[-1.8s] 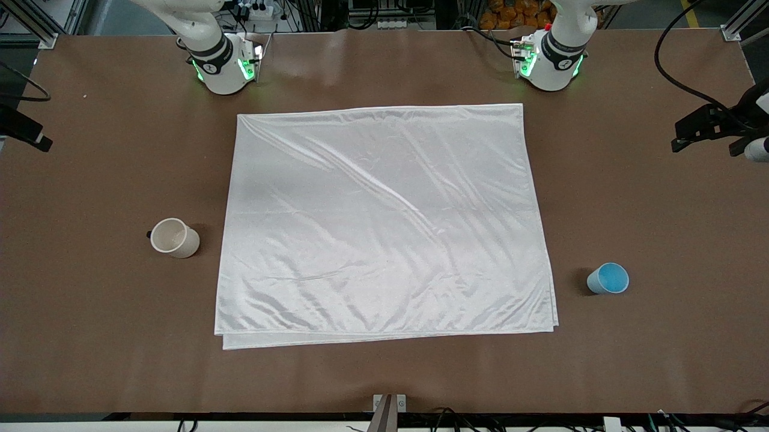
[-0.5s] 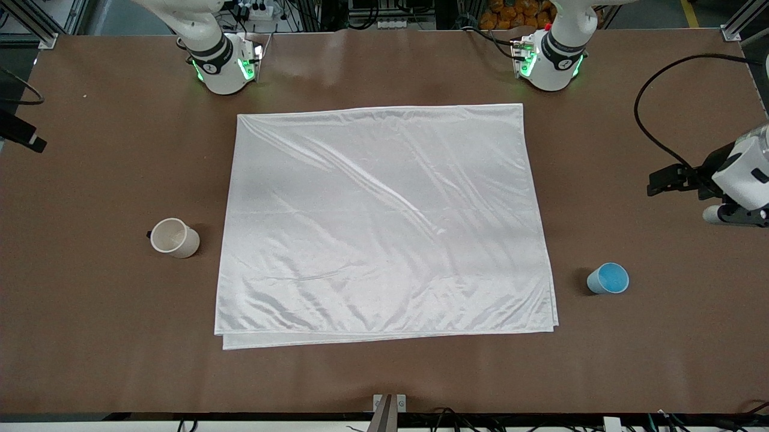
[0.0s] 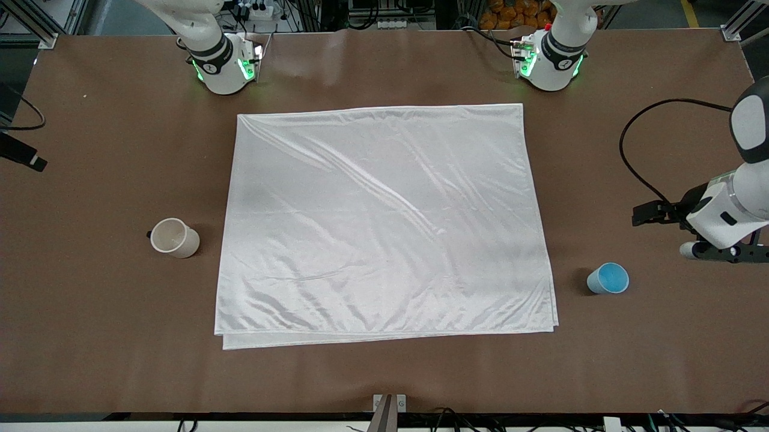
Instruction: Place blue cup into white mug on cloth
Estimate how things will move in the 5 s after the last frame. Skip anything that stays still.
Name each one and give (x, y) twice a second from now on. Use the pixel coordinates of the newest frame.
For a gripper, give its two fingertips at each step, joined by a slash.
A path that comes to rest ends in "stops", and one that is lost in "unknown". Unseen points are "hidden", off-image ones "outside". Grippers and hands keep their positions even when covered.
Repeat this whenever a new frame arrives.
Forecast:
robot's left gripper: (635, 223)/(679, 225) (618, 249)/(658, 251) (633, 262)/(672, 263) (627, 277)/(664, 278) (618, 284)/(654, 285) (614, 284)/(649, 285) (617, 284)/(638, 285) (627, 286)/(628, 286) (630, 288)/(631, 288) (635, 282)/(636, 282) (616, 270)/(618, 271)
robot's right gripper: outside/(42, 166) (18, 174)/(55, 188) (53, 182)/(79, 207) (80, 192)/(93, 224) (113, 203)/(118, 233) (133, 210)/(135, 238) (137, 212)/(138, 241) (143, 220)/(143, 247) (149, 221)/(150, 247) (153, 226)/(152, 244) (153, 234)/(153, 241)

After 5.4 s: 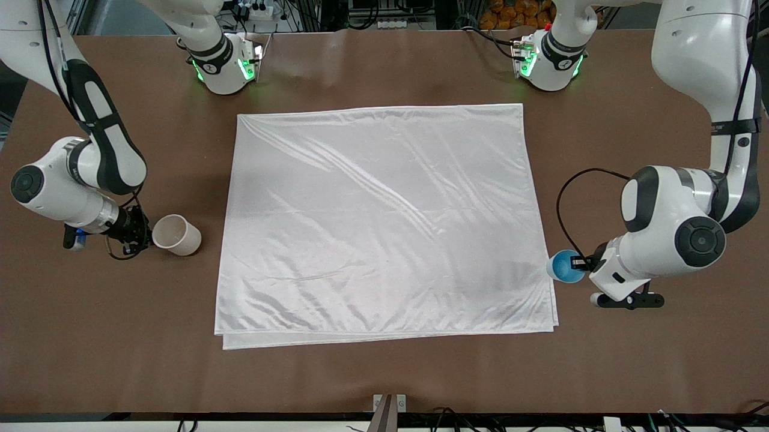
white mug: (175, 235) (200, 234) (251, 224) (312, 210) (357, 203) (382, 204) (388, 204) stops
blue cup: (566, 266) (556, 258) (544, 251) (527, 247) (513, 245) (488, 238) (454, 226) (430, 216) (413, 212) (401, 209) (389, 206)
robot's left gripper: (582, 267)/(583, 267) (570, 258)/(571, 258) (564, 250)/(566, 250) (540, 245)/(541, 244) (527, 243)/(529, 242) (503, 236)/(504, 235) (466, 220)/(468, 219) (447, 212)/(449, 212) (425, 205)/(426, 205) (404, 198)/(405, 198) (400, 200)/(401, 200)
robot's right gripper: (153, 236)/(152, 243) (167, 236)/(167, 243) (222, 231)/(223, 237) (290, 211)/(291, 218) (331, 204)/(332, 211) (356, 205)/(357, 212) (363, 206)/(364, 213) (363, 199)/(367, 225) (335, 196)/(342, 228) (269, 193)/(279, 228) (189, 179)/(206, 211)

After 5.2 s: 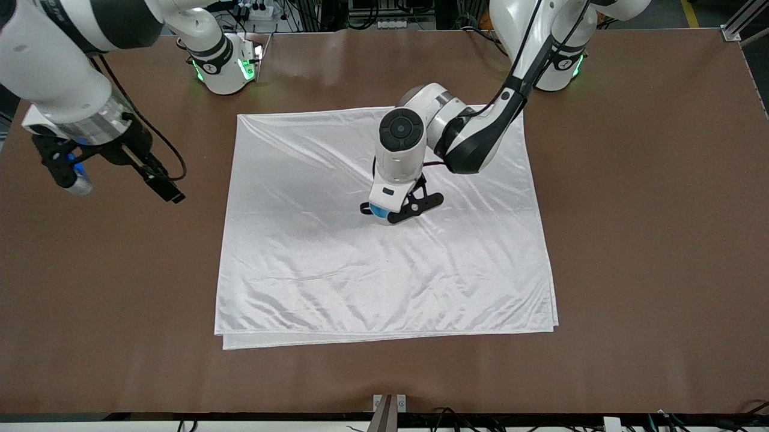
robot's left gripper: (397, 199)/(399, 198) (397, 198)/(398, 198) (400, 187)/(401, 186) (401, 186)/(402, 186) (396, 195)/(397, 195) (396, 200)/(397, 199) (397, 201)/(399, 200) (385, 206)/(409, 195) (433, 225)/(467, 208) (524, 242)/(562, 228) (612, 246)/(653, 238)
robot's right gripper: (157, 168)/(178, 198) (80, 150)/(111, 173) (12, 139)/(56, 154) (19, 131)/(65, 143) (16, 145)/(65, 153) (14, 148)/(64, 154) stops

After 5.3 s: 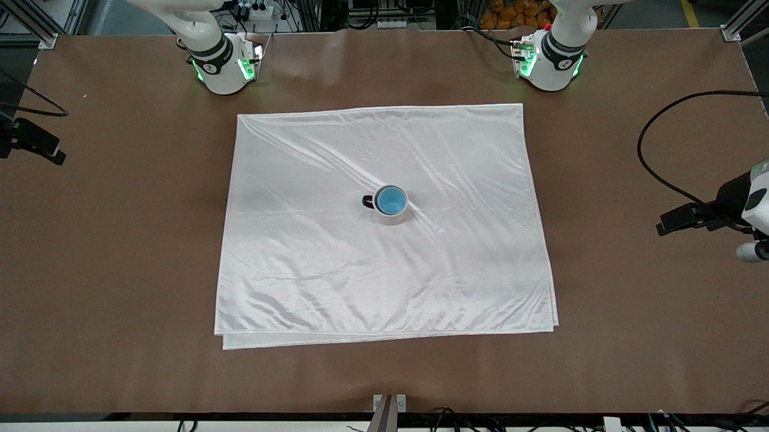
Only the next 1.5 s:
robot's left gripper: (660, 232)/(705, 227) (665, 165)/(715, 163) (668, 139)/(721, 139) (672, 136)/(725, 137)

